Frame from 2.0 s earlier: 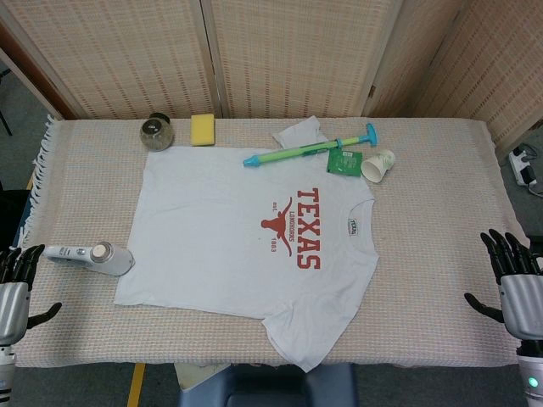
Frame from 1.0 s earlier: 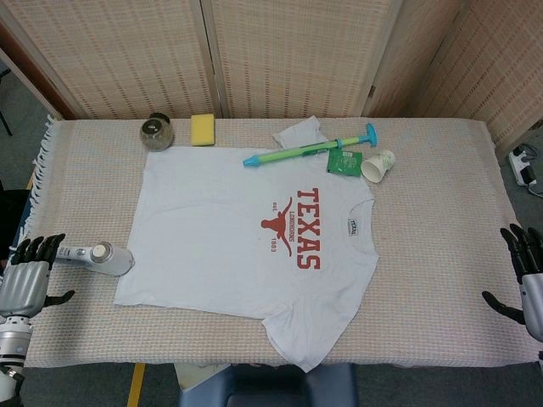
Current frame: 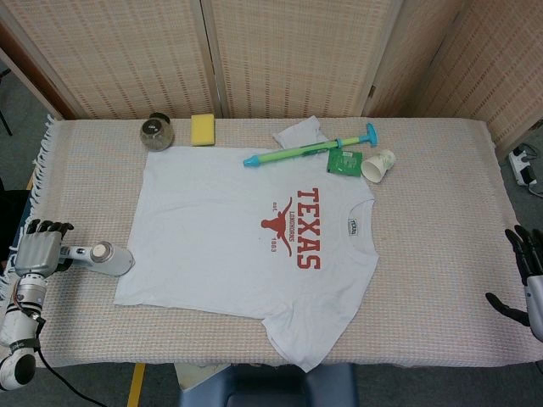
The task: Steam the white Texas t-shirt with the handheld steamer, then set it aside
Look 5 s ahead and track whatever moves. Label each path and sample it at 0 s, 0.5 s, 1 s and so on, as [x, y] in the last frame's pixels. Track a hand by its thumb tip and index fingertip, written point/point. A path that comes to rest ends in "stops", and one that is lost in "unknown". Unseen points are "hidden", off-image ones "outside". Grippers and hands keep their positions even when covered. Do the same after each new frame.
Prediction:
white handheld steamer: [94, 258] [98, 257] [106, 254] [123, 245] [181, 242] [212, 243] [199, 239] [162, 228] [187, 231] [197, 238] [150, 232]
left robot hand: [70, 261]/[73, 227] [78, 261]/[81, 237] [95, 259]/[98, 242] [111, 249]/[115, 232] [169, 243]/[176, 228] [200, 242]/[207, 228] [189, 239]/[195, 225] [153, 231]/[155, 216] [176, 233]/[181, 217] [188, 239]/[191, 224] [141, 237]/[142, 221]
right robot hand: [487, 294]/[507, 230] [486, 296]/[505, 231] [485, 297]/[504, 232] [459, 304]/[465, 240] [384, 301]/[368, 264] [352, 306]/[326, 284] [347, 310]/[322, 290] [346, 310]/[322, 290] stops

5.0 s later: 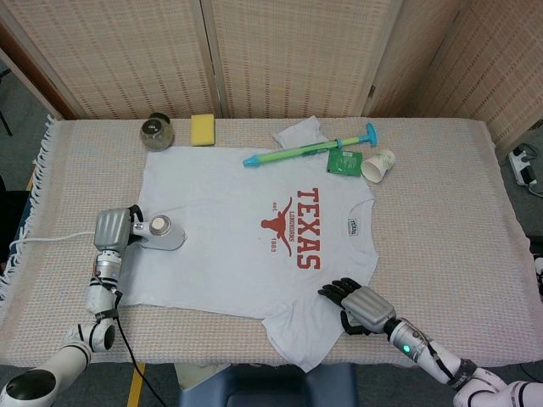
white handheld steamer: [150, 232] [139, 233] [173, 240] [166, 251] [124, 244] [139, 235] [174, 229] [153, 226] [112, 230] [85, 228] [83, 233]
left robot hand: [141, 237]/[142, 221] [129, 238]/[130, 222] [162, 243]/[166, 227] [156, 252]/[160, 237] [114, 249]/[116, 232] [128, 239]/[130, 223] [165, 230]/[168, 215] [145, 230]/[145, 214] [103, 236]/[101, 219] [75, 236]/[69, 215] [75, 240]/[61, 200]

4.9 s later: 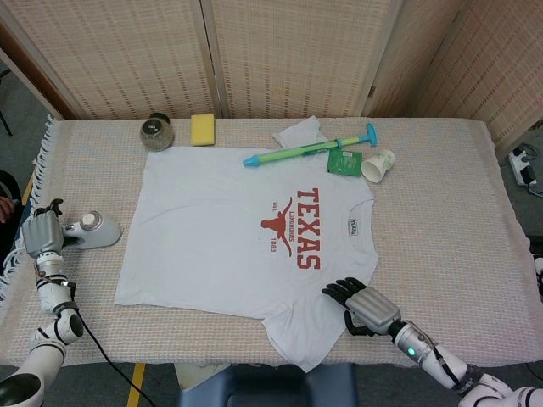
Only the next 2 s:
left robot hand: [75, 240]/[62, 201] [78, 240]/[57, 197] [60, 254]/[48, 214] [48, 278]/[39, 240] [43, 297]/[34, 259]
right robot hand: [347, 311]/[322, 291] [350, 308]/[326, 287] [367, 302]/[352, 264] [409, 305]/[411, 252] [445, 311]/[460, 249]

